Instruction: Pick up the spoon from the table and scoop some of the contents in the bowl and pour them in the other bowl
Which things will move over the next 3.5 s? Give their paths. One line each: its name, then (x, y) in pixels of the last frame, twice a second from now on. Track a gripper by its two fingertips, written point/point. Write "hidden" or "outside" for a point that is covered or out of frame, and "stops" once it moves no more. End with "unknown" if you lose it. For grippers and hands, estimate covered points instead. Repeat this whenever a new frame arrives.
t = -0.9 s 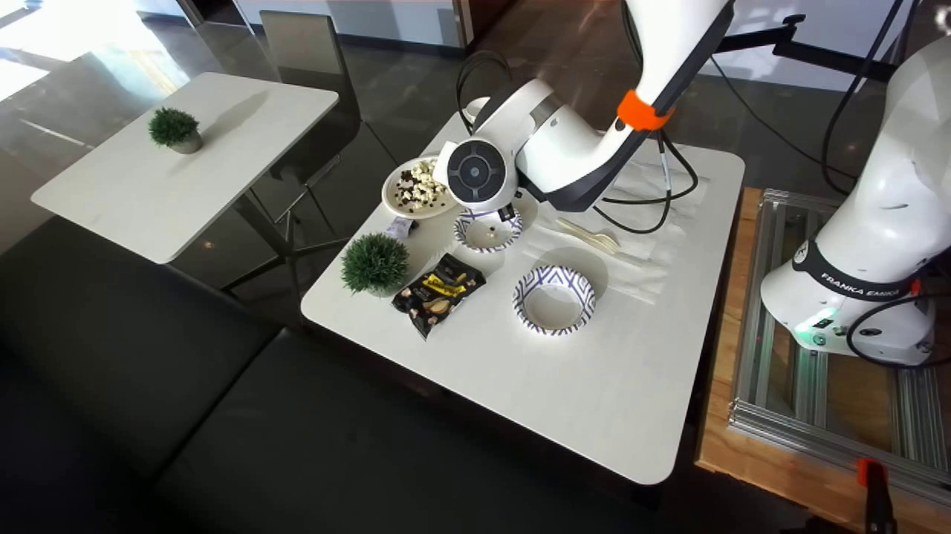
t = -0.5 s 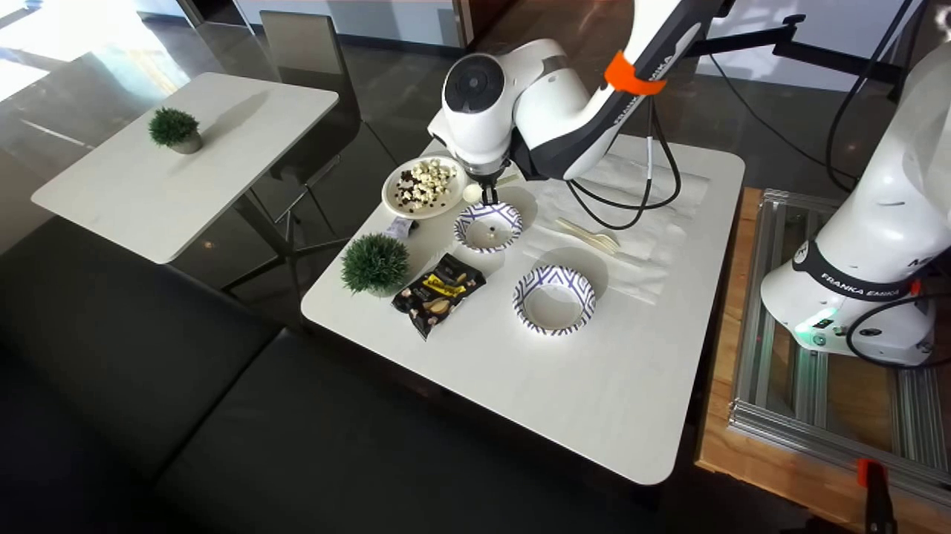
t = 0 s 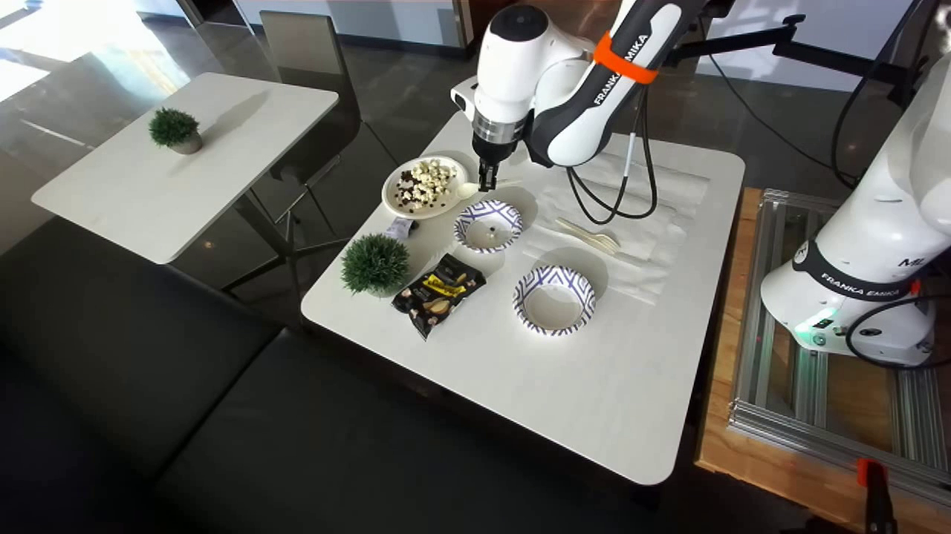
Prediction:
cream plastic spoon: (486, 187) (507, 220) (516, 203) (553, 182) (563, 189) (574, 191) (576, 199) (576, 199)
gripper: (482, 184)/(482, 189) (505, 221)/(505, 226) (512, 199)/(511, 203) (552, 179)/(551, 182) (561, 188)/(560, 191) (571, 189)/(569, 192) (560, 182)/(556, 198) (539, 145)/(518, 165)

